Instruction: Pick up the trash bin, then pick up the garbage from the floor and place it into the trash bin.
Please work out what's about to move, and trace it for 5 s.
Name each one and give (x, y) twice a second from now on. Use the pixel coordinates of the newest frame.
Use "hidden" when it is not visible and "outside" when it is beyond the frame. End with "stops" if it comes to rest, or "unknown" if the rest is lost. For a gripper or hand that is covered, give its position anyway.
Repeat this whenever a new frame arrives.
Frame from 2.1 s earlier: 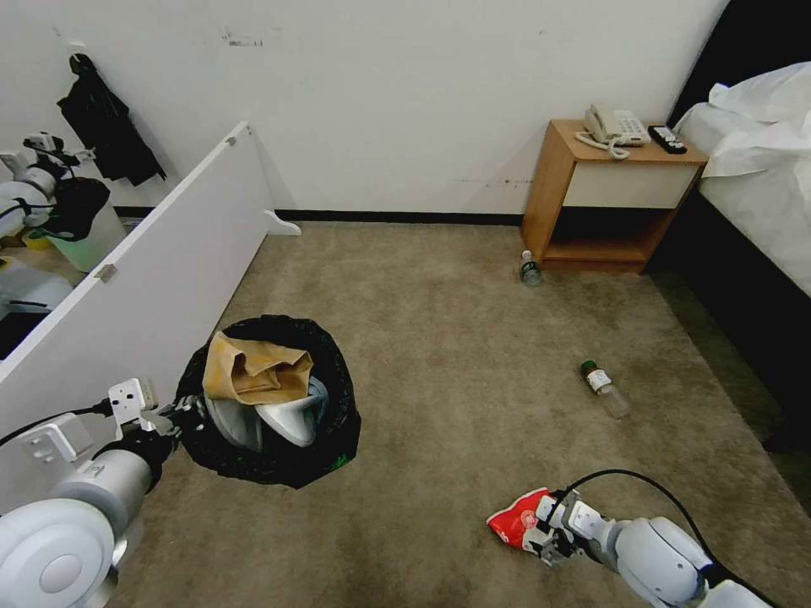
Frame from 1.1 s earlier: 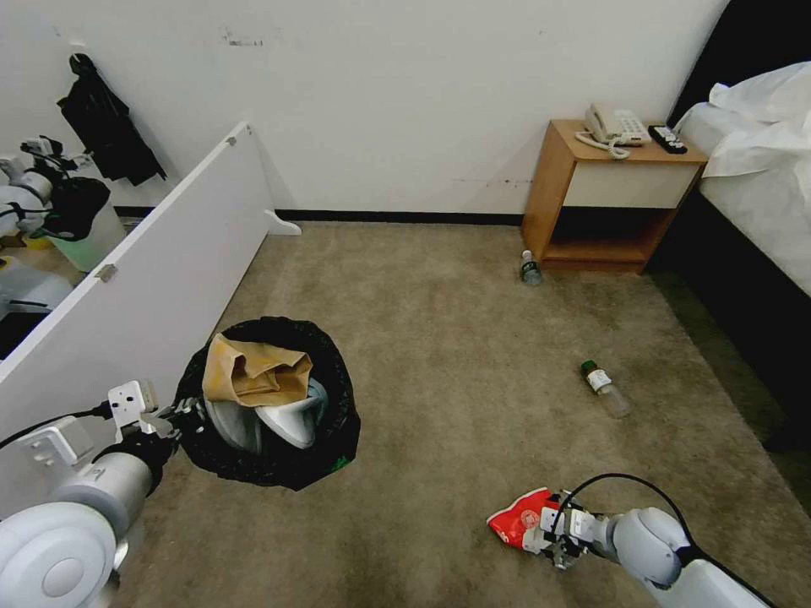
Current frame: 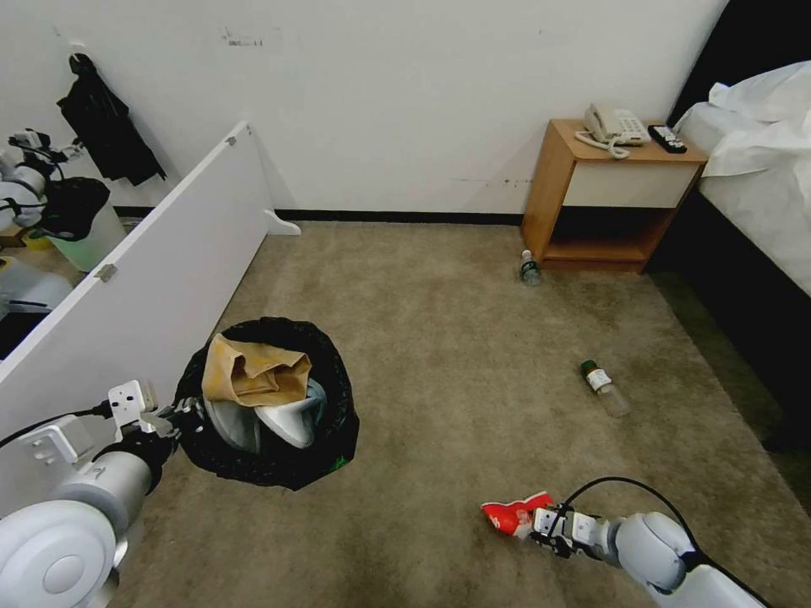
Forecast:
trash bin with black liner: (267, 403) (266, 403) (272, 408) (286, 419) (313, 438) (345, 449) (355, 449) (350, 442) (349, 447) (351, 448) (341, 439)
red and white paper bag: (518, 517) (518, 517) (473, 447) (436, 350) (419, 291) (384, 332) (361, 380) (365, 401) (372, 417) (366, 420) (353, 411)
robot's left gripper: (197, 396) (197, 395) (205, 398) (220, 406) (248, 418) (284, 424) (291, 424) (286, 418) stops
robot's right gripper: (536, 525) (536, 527) (489, 466) (455, 366) (440, 323) (404, 368) (389, 404) (399, 415) (400, 430) (391, 427) (395, 423)

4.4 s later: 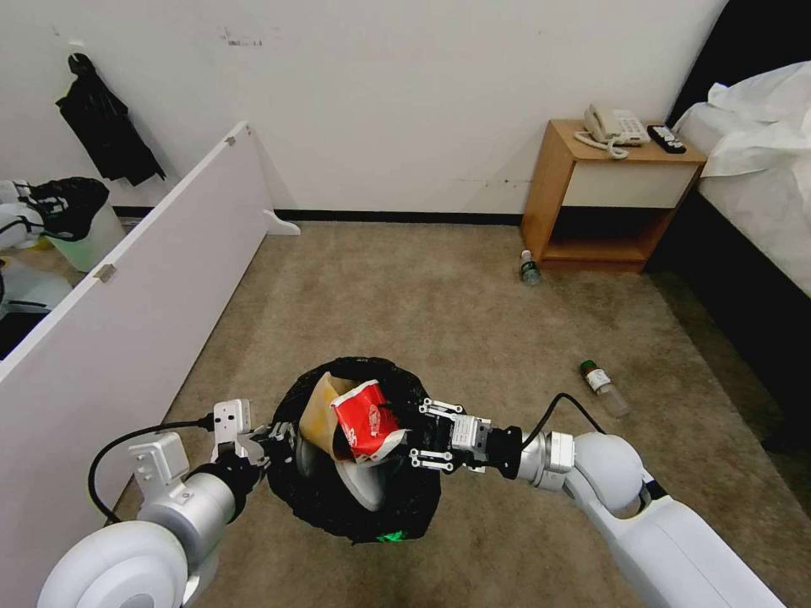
trash bin with black liner: (354, 450) (343, 441) (333, 432) (311, 415) (286, 398) (274, 395) stops
red and white paper bag: (369, 422) (355, 413) (342, 404) (320, 389) (293, 374) (280, 371) stops
bottle with green cap: (604, 389) (604, 389) (604, 389) (604, 389) (604, 389) (604, 389) (590, 390) (569, 391) (555, 392) (553, 393) (564, 427)
water bottle with white cap: (530, 269) (530, 269) (530, 269) (530, 269) (530, 269) (530, 269) (519, 269) (502, 270) (492, 271) (490, 271) (496, 289)
robot's left gripper: (293, 418) (289, 418) (269, 410) (250, 398) (218, 386) (203, 385) stops
robot's right gripper: (393, 427) (393, 423) (425, 364) (561, 266) (654, 293) (665, 306) (656, 308) (651, 307) (648, 306) (641, 306) (641, 306)

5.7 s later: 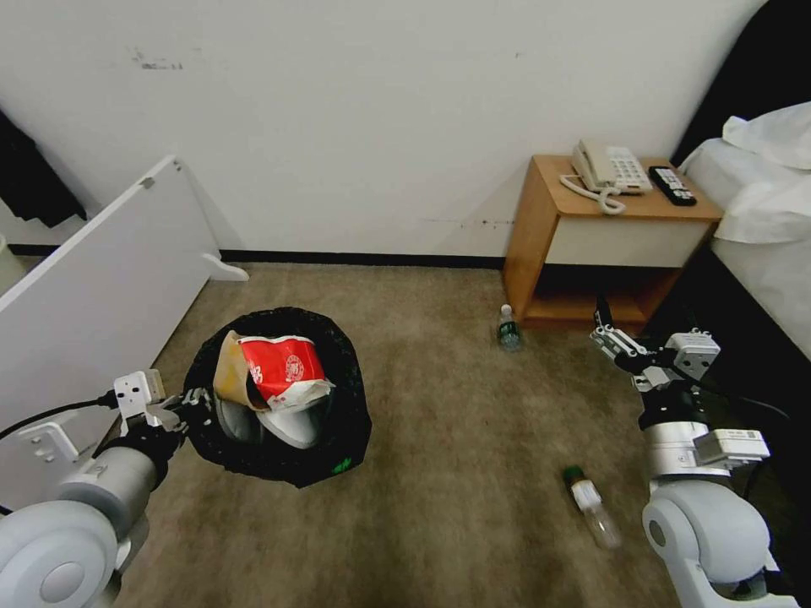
red and white paper bag: (285, 372) (289, 373) (293, 373) (296, 374) (296, 374) (297, 374) (298, 374) (300, 374) (301, 375) (307, 376) (318, 381)
bottle with green cap: (592, 508) (597, 522) (603, 535) (606, 543) (606, 543) (606, 543) (605, 543) stops
water bottle with white cap: (509, 329) (511, 336) (512, 343) stops
robot's right gripper: (640, 306) (638, 313) (623, 376) (603, 438) (592, 502) (600, 524) (605, 540) (603, 547) (604, 548) (606, 549) (609, 554)

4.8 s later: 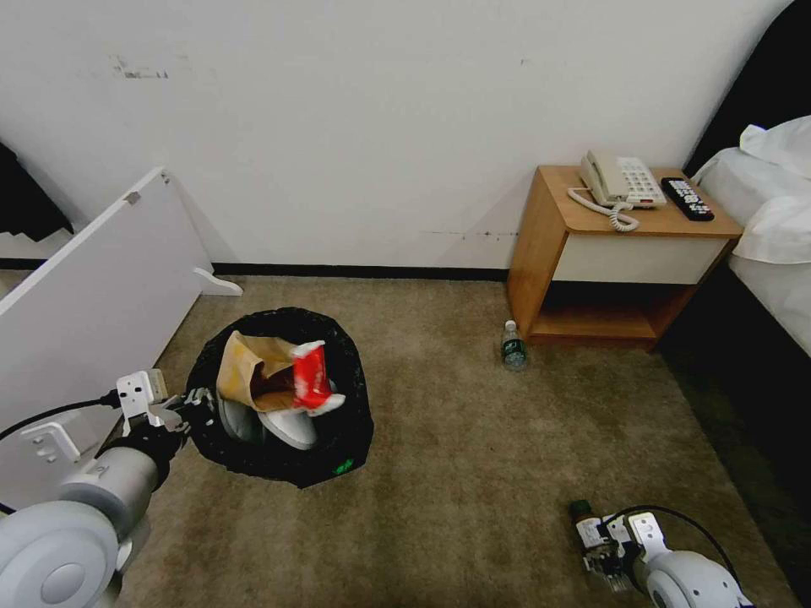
trash bin with black liner: (280, 396) (279, 396) (280, 396) (289, 409) (317, 433) (354, 458) (380, 470) (387, 471) (387, 470) (387, 469) (376, 459)
red and white paper bag: (316, 379) (322, 385) (323, 386) (332, 399) (359, 424) (395, 450) (418, 464) (421, 470) (416, 476) (410, 481) (398, 471)
bottle with green cap: (599, 546) (599, 546) (595, 543) (559, 459) (512, 369) (459, 345) (418, 365) (405, 385) (404, 401) (403, 417) (392, 418)
robot's left gripper: (209, 384) (208, 384) (209, 384) (222, 393) (250, 411) (294, 430) (316, 439) (322, 436) stops
robot's right gripper: (607, 551) (606, 555) (603, 555) (564, 474) (507, 376) (461, 363) (430, 377) (417, 406) (424, 409) (424, 414) (424, 435)

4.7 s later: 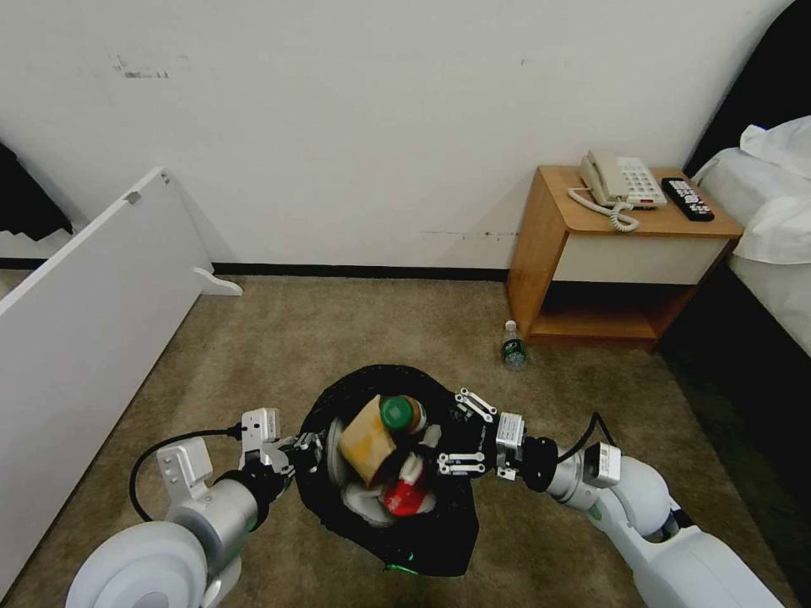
trash bin with black liner: (387, 469) (369, 453) (351, 438) (301, 407) (276, 394) stops
red and white paper bag: (408, 483) (392, 464) (376, 445) (327, 412) (305, 399) stops
bottle with green cap: (403, 423) (385, 414) (366, 406) (317, 378) (294, 365) (291, 361) (291, 360) (293, 360) stops
water bottle with white cap: (513, 347) (513, 347) (513, 347) (513, 347) (513, 347) (518, 365) (531, 415) (536, 430) (541, 445) stops
robot's left gripper: (321, 430) (316, 428) (286, 412) (235, 391) (205, 382) (203, 378) stops
robot's right gripper: (423, 422) (425, 434) (464, 343) (561, 318) (590, 330) (590, 338) (582, 359) (569, 405) (558, 433) (559, 458) (553, 469)

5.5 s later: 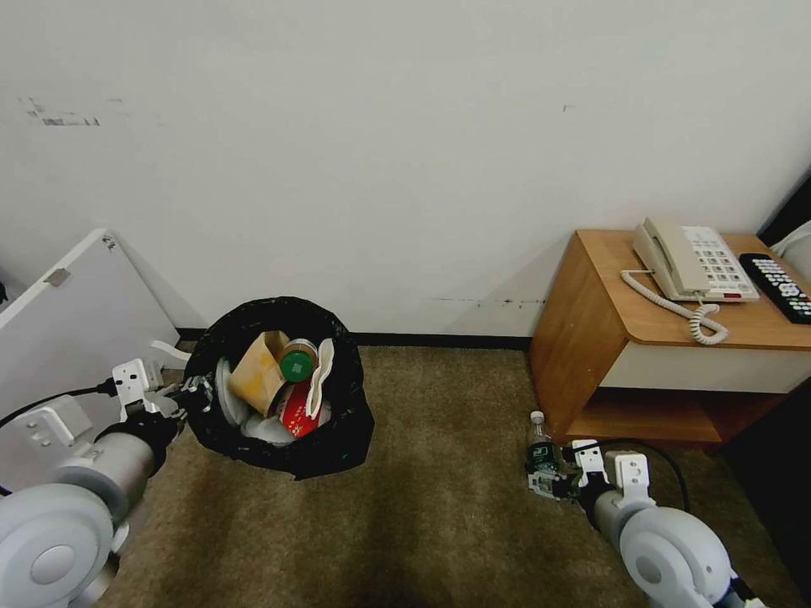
trash bin with black liner: (279, 388) (280, 389) (279, 390) (276, 390) (277, 391) (278, 392) (279, 393) (287, 402) (312, 420) (340, 439) (368, 458)
red and white paper bag: (305, 391) (306, 392) (306, 394) (304, 394) (304, 395) (305, 396) (307, 398) (315, 406) (338, 425) (364, 447) (390, 468)
bottle with green cap: (298, 362) (300, 362) (299, 364) (297, 365) (298, 366) (299, 367) (300, 367) (309, 376) (333, 393) (361, 413) (388, 433)
water bottle with white cap: (542, 448) (542, 448) (542, 448) (542, 448) (542, 448) (542, 448) (541, 448) (539, 438) (501, 418) (453, 395) (406, 373)
robot's left gripper: (207, 373) (208, 375) (209, 376) (206, 377) (206, 377) (207, 378) (209, 379) (216, 384) (243, 404) (284, 424) (308, 430)
robot's right gripper: (554, 472) (561, 460) (547, 448) (557, 451) (542, 452) (542, 456) (543, 462) (543, 454) (509, 401) (467, 353) (415, 383)

